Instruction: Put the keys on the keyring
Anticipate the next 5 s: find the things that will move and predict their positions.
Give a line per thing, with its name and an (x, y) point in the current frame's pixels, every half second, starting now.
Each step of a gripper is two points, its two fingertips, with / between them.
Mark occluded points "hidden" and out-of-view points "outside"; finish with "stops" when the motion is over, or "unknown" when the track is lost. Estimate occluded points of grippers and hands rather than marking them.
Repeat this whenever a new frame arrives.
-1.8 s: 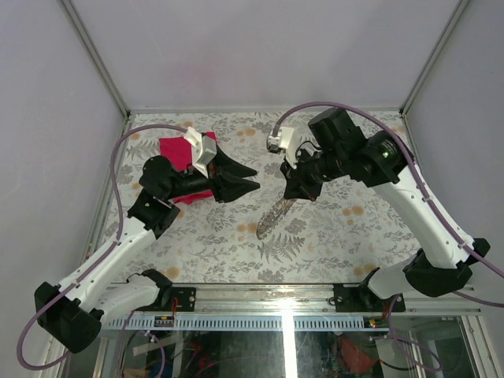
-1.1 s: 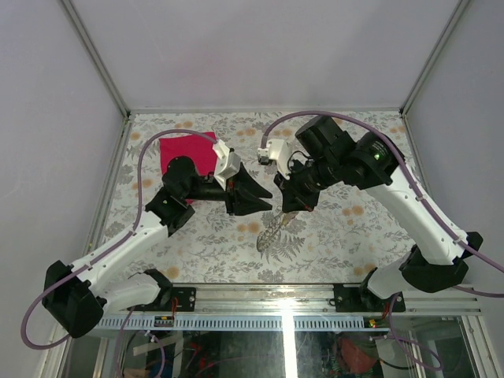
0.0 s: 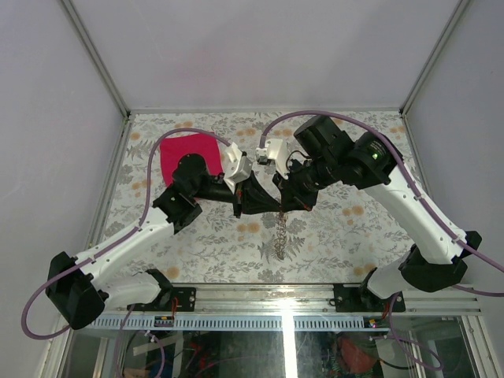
large keyring with small rings and keys: (280, 234) (278, 224) (275, 210) (279, 209) (278, 208) (277, 206) (276, 206) (273, 205) (271, 207) (271, 209) (272, 211)
robot's left gripper: (282, 207)/(282, 207) (283, 199)/(283, 199) (279, 188)/(279, 188) (278, 184)/(278, 184) (277, 183)/(277, 183) (277, 182)/(277, 182) (277, 182)/(277, 182) (277, 183)/(277, 183) (277, 182)/(277, 182) (278, 186)/(278, 186) (279, 189)/(279, 189)
robot's right gripper: (282, 209)/(282, 209) (280, 197)/(285, 187) (289, 186)/(298, 181) (290, 179)/(297, 177) (283, 183)/(287, 182) (285, 182)/(285, 182) (284, 185)/(284, 185) (279, 189)/(280, 189) (289, 192)/(294, 187) (286, 190)/(291, 181) (279, 191)/(281, 185)

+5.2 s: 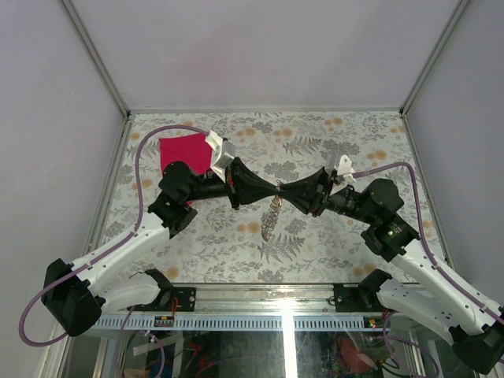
large keyring with small rings and keys: (272, 212) (278, 212) (285, 213) (287, 217) (280, 230) (279, 235) (277, 237) (276, 235) (279, 236) (282, 236) (280, 230)
robot's left gripper: (279, 189)/(279, 189) (278, 188)/(278, 188) (273, 179)/(274, 187) (273, 180)/(276, 190) (274, 187)/(276, 195) (283, 203)/(282, 211) (287, 209)/(286, 214) stops
robot's right gripper: (278, 192)/(280, 186) (277, 190)/(277, 190) (284, 191)/(284, 191) (297, 193)/(297, 193) (294, 212)/(294, 212) (290, 216)/(290, 216) stops

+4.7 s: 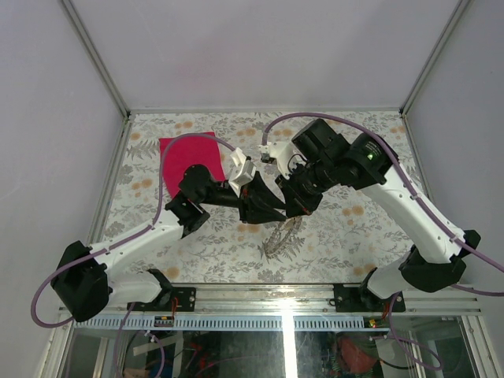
large keyring with small rings and keys: (282, 235) (280, 226) (277, 216) (273, 210) (268, 210) (267, 209) (270, 209) (272, 208) (270, 212) stops
robot's left gripper: (288, 208)/(287, 216) (287, 212)/(287, 212) (284, 198)/(284, 198) (274, 186)/(274, 186) (273, 186)/(273, 186) (272, 185)/(272, 185) (271, 185)/(271, 185) (271, 185)/(271, 185) (272, 189)/(272, 189) stops
robot's right gripper: (288, 215)/(288, 215) (289, 215)/(289, 215) (287, 204)/(294, 194) (286, 191)/(293, 186) (280, 189)/(283, 187) (280, 188)/(280, 188) (279, 192)/(279, 192) (282, 191)/(284, 188) (282, 194)/(285, 188) (277, 194)/(278, 188) (273, 195)/(274, 194)

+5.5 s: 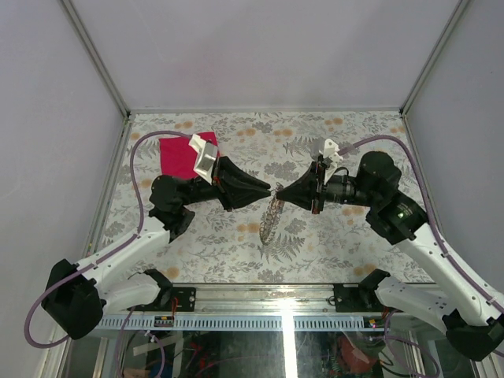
large keyring with small rings and keys: (272, 213) (282, 218) (286, 226) (284, 232) (275, 234) (277, 232) (278, 232) (276, 222) (274, 208) (279, 207) (280, 209)
robot's left gripper: (270, 185)/(270, 189) (270, 185)/(271, 190) (271, 189)/(272, 195) (279, 200)/(279, 207) (285, 205)/(285, 212) (288, 210)/(288, 212) (288, 211)/(288, 211) (282, 198)/(282, 198) (275, 185)/(275, 185) stops
robot's right gripper: (277, 194)/(277, 194) (291, 196)/(291, 196) (288, 209)/(288, 209) (290, 213)/(290, 213) (289, 214)/(289, 214) (289, 215)/(289, 215) (289, 214)/(289, 214) (287, 197)/(294, 191) (285, 193)/(292, 190) (282, 188)/(286, 185) (287, 185)/(291, 182)

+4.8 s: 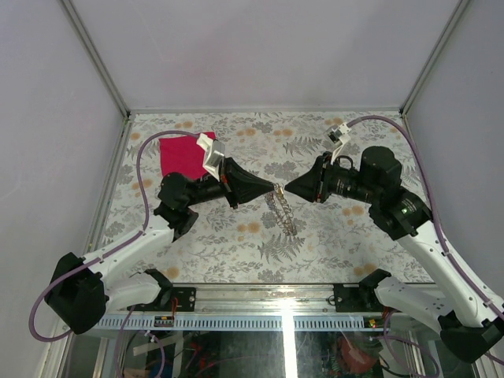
large keyring with small rings and keys: (281, 209) (277, 208) (274, 210) (273, 210) (272, 206) (269, 206) (269, 207) (270, 208) (271, 209) (272, 212) (274, 213)
robot's right gripper: (286, 186)/(289, 184) (284, 182)/(288, 179) (280, 184)/(283, 181) (281, 184)/(281, 184) (282, 188)/(282, 188) (281, 189)/(281, 189) (279, 192)/(279, 192) (278, 191)/(278, 191) (281, 191)/(284, 188) (286, 187)/(289, 183) (278, 190)/(280, 186)

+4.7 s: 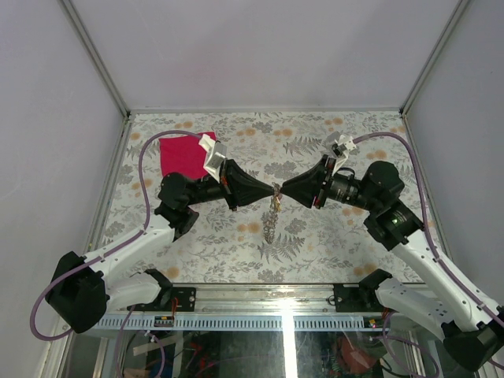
large keyring with small rings and keys: (272, 213) (275, 213) (276, 213) (279, 212) (284, 212) (284, 219) (282, 227) (284, 232) (285, 230) (287, 228) (283, 216)
robot's left gripper: (274, 188)/(274, 188) (274, 189)/(274, 189) (274, 189)/(274, 189) (274, 188)/(274, 189) (273, 184)/(273, 191) (273, 185)/(273, 191) (276, 192)/(276, 198) (283, 203)/(282, 208) (285, 206)/(284, 207) (285, 204)/(285, 204) (277, 192)/(277, 192)
robot's right gripper: (281, 188)/(283, 183) (277, 192)/(278, 188) (276, 194)/(276, 193) (278, 193)/(278, 193) (288, 190)/(288, 190) (286, 204)/(286, 204) (284, 206)/(284, 206) (286, 208)/(286, 208) (285, 208)/(285, 208) (284, 206)/(287, 199) (297, 203)/(304, 193)

